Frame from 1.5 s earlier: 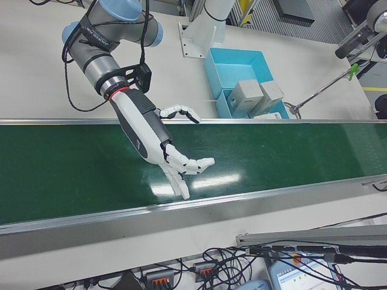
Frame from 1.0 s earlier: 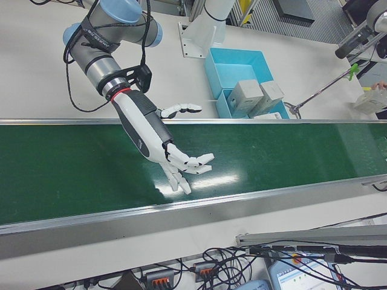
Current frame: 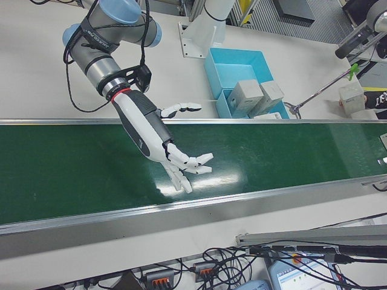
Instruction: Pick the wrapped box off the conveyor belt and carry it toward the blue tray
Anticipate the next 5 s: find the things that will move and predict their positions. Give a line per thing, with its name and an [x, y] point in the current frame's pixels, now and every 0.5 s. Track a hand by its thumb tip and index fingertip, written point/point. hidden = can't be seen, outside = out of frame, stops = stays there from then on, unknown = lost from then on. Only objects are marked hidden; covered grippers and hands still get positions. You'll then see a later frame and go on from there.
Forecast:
plastic-wrapped white box: [385, 140] [384, 140] [383, 141] [381, 140] [379, 140] [377, 140] [374, 139] [371, 139] [367, 138] [363, 138] [360, 138]
small white carton: [353, 99] hidden hidden hidden hidden [363, 105] stops
white five-fingered robot hand: [201, 107]/[213, 155] [201, 107]/[212, 154] [201, 108]/[212, 154] [200, 106]/[211, 150] [199, 104]/[209, 146] [197, 102]/[208, 141] [196, 93]/[205, 140] [196, 86]/[204, 140] [199, 91]/[206, 141] stops
human hand: [361, 98]/[341, 103] [371, 101]/[356, 109] [380, 105]/[372, 116] [377, 103]/[369, 113] [369, 100]/[362, 107] [362, 96]/[354, 102] [356, 97]/[349, 103] [354, 98]/[347, 103] [360, 95]/[351, 98] [362, 95]/[353, 97] [364, 94]/[355, 95]

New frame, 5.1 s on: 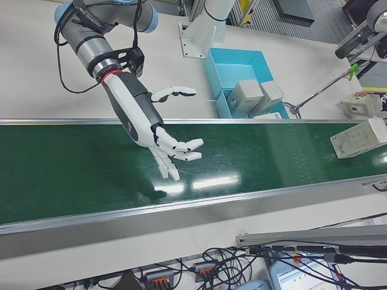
plastic-wrapped white box: [359, 138] [355, 138] [350, 138] [345, 139] [340, 139] [334, 139] [328, 140] [322, 140] [316, 140] [307, 140] [298, 140]
small white carton: [362, 105] [360, 103] [359, 102] [358, 103] [358, 104] [359, 104] [359, 104] [356, 101] [352, 96] [360, 94] [365, 93]
human hand: [364, 94]/[355, 95] [364, 92]/[354, 94] [363, 91]/[353, 93] [360, 93]/[351, 96] [359, 93]/[350, 96] [358, 93]/[350, 97] [358, 92]/[350, 97] [360, 94]/[352, 97] [363, 97]/[354, 97] [364, 99]/[356, 100] [364, 101]/[358, 103]

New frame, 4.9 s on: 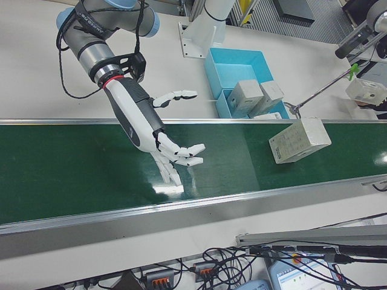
plastic-wrapped white box: [300, 140] [293, 140] [286, 141] [278, 141] [269, 141] [259, 140] [250, 141] [241, 141] [234, 141] [229, 138] [230, 128]
small white carton: [366, 92] [360, 99] [354, 105] [342, 107] [343, 108] [364, 114] [359, 115] [356, 114] [367, 103] [375, 96] [373, 98]
white five-fingered robot hand: [197, 94]/[205, 146] [204, 99]/[212, 149] [211, 105]/[220, 153] [214, 108]/[223, 154] [215, 111]/[225, 153] [217, 115]/[227, 153] [219, 116]/[229, 155] [220, 117]/[231, 156] [220, 118]/[231, 156] [221, 116]/[232, 154] [223, 106]/[234, 144]
human hand: [365, 101]/[357, 103] [362, 98]/[359, 102] [358, 94]/[360, 102] [356, 100]/[355, 101] [356, 109]/[349, 100] outside outside [361, 113]/[356, 106] [367, 109]/[359, 105] [370, 106]/[361, 103] [367, 107]/[357, 100]

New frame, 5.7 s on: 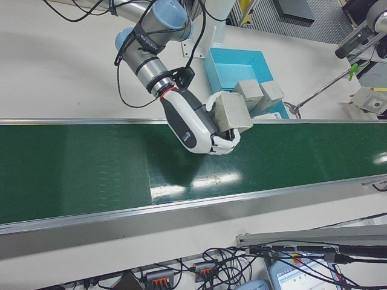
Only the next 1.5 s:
plastic-wrapped white box: [230, 114] [256, 111] [281, 108] [298, 106]
small white carton: [370, 101] [373, 97] [376, 93] [377, 91]
white five-fingered robot hand: [226, 92]/[236, 130] [247, 81]/[261, 118] [269, 69]/[285, 106] [282, 62]/[301, 98]
human hand: [363, 108]/[351, 97] [366, 107]/[357, 99] [370, 106]/[362, 101] [372, 106]/[365, 103]

